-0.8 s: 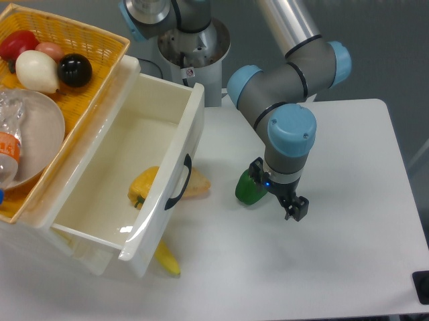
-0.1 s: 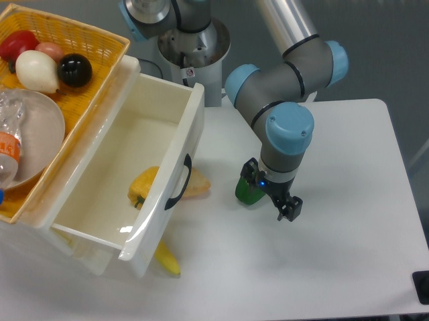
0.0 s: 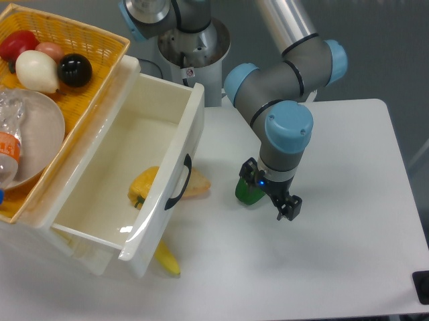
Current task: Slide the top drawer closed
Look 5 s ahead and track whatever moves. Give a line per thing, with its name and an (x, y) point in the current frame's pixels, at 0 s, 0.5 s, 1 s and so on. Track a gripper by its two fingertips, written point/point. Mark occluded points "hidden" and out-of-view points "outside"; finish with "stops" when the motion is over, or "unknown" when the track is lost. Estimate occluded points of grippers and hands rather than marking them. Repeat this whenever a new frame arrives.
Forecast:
white top drawer with black handle: (134, 170) (134, 170) (134, 170) (134, 170) (127, 167) (112, 164) (99, 160) (91, 157) (84, 155) (78, 153) (73, 151)
yellow bell pepper: (145, 186) (145, 186) (145, 186) (145, 186) (140, 184) (127, 182) (116, 180) (109, 179) hidden hidden hidden
gripper: (280, 217)/(252, 192) (271, 220)/(241, 196) (222, 218)/(205, 207) (199, 207)/(198, 206) (192, 202)/(191, 201) (177, 201)/(176, 200) (166, 201)/(163, 199) (161, 203)/(150, 195) (165, 207)/(140, 188) (166, 207)/(138, 186) (164, 205)/(133, 181)

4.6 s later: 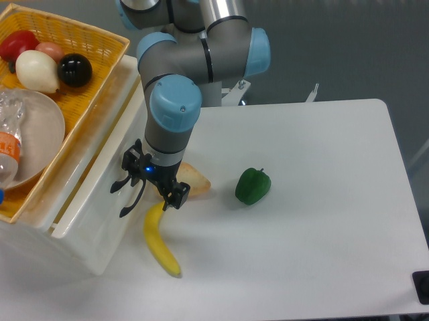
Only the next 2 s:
white top drawer with black handle: (77, 152) (72, 151) (66, 149) stops
gripper: (166, 207)/(137, 185) (163, 205)/(132, 181) (156, 205)/(126, 180) (172, 206)/(140, 183) (219, 209)/(183, 189)

